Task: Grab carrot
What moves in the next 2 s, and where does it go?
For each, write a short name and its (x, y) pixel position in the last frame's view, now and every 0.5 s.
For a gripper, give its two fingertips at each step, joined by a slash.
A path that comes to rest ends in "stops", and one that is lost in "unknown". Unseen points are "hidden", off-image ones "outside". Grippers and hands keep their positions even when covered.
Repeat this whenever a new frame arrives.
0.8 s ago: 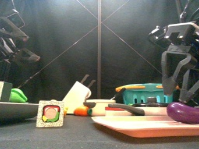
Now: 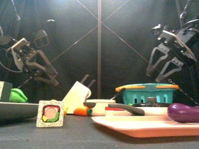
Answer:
left gripper: (58, 85)/(57, 75) (68, 97)/(70, 93) (77, 104)/(77, 102) (80, 110)/(81, 107) (81, 113)/(82, 109)
right gripper: (148, 75)/(158, 82) (144, 76)/(154, 83) (145, 80)/(155, 86) (146, 82)/(156, 88) (146, 83)/(156, 89)

